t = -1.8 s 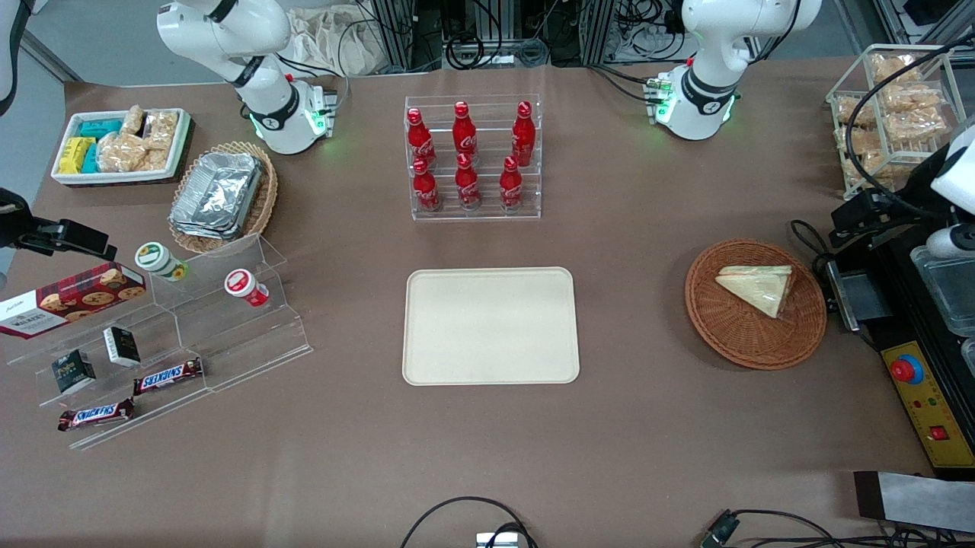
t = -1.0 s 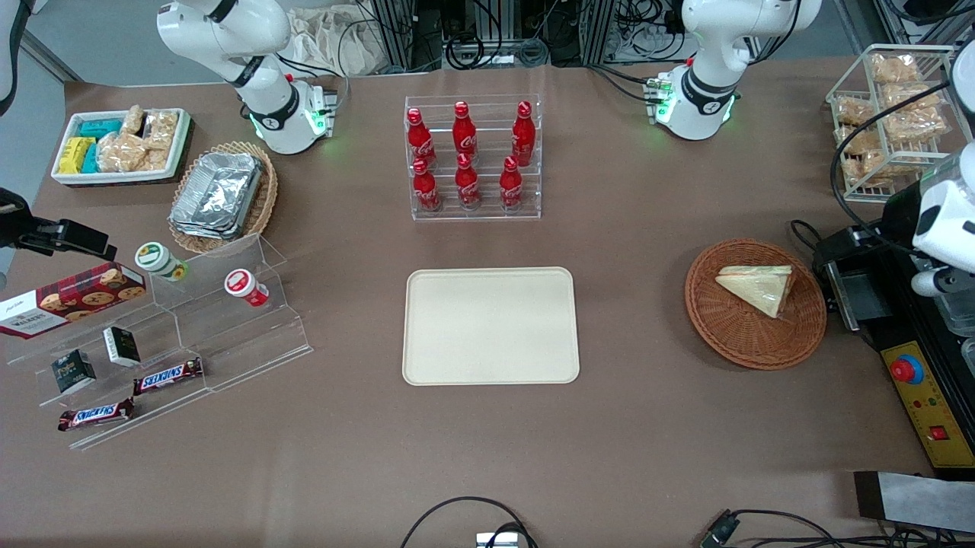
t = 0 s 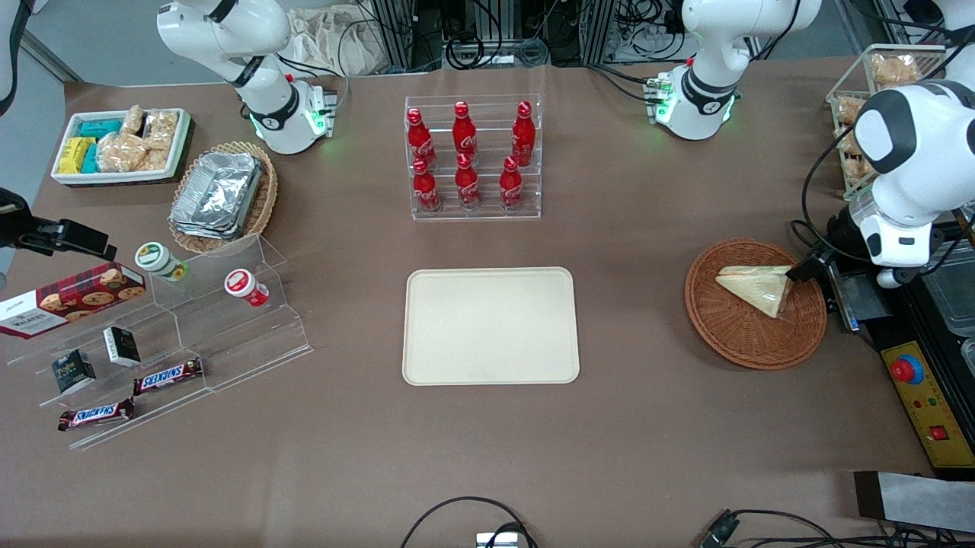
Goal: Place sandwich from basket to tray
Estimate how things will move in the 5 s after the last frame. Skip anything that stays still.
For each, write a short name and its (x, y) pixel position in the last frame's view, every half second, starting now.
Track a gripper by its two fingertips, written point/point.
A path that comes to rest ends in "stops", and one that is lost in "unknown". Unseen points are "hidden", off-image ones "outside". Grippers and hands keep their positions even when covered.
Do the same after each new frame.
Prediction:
wrapped triangular sandwich: (759, 288) (759, 288) (759, 288) (759, 288) (759, 288) (758, 288) (756, 288) (766, 286) (739, 287) (686, 290) (634, 293)
gripper: (791, 276)/(818, 248) (779, 278)/(800, 249) (774, 286)/(793, 257) (771, 289)/(790, 260) (769, 292)/(787, 263) (769, 288)/(778, 274) (769, 286)/(773, 280) (778, 278)/(783, 275) (767, 277)/(775, 276) (707, 268)/(715, 268) (640, 272)/(647, 272)

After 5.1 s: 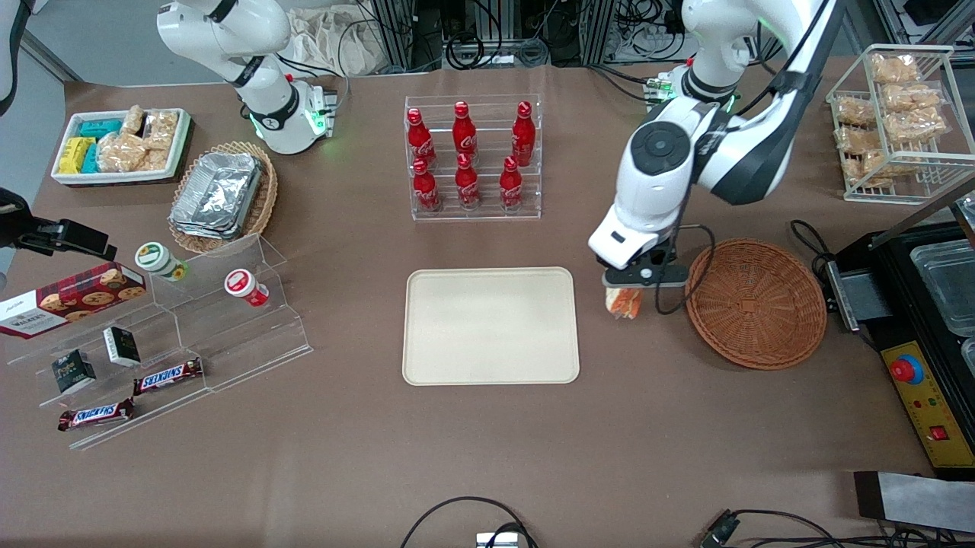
wrapped triangular sandwich: (623, 294) (581, 308) (559, 316) (547, 317) stops
gripper: (627, 276)/(635, 276) (582, 291)/(589, 290) (558, 303)/(566, 303) (546, 311)/(554, 310) (535, 309)/(543, 309) (539, 312)/(548, 312) (530, 313)/(557, 313) (546, 326)/(577, 323) (559, 338)/(596, 332) (656, 344)/(706, 327) (701, 349)/(751, 327)

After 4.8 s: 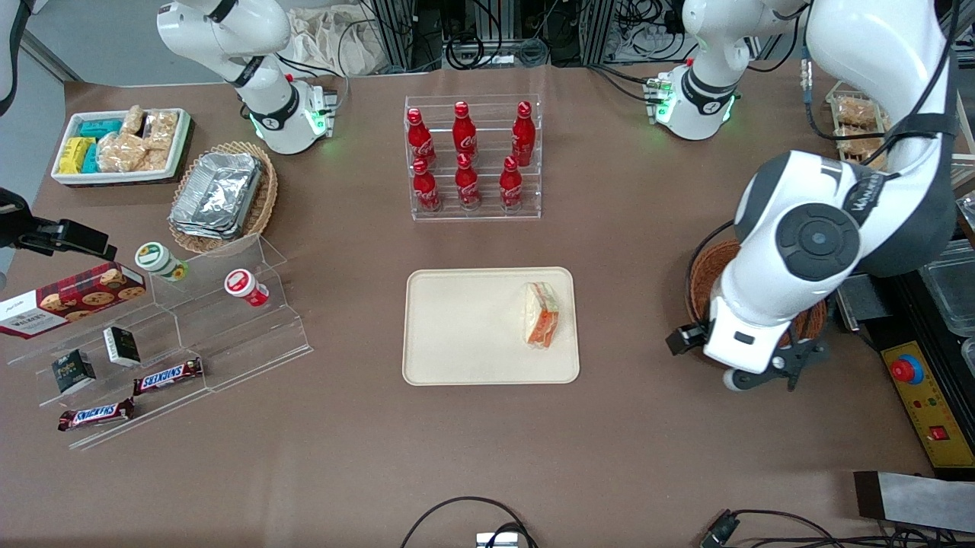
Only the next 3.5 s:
gripper: (682, 348)/(732, 327) (723, 347)/(774, 324) (756, 343)/(810, 323) (825, 302)/(885, 288) (826, 266)/(887, 253) (831, 226)/(894, 216) (827, 223)/(890, 214) unknown

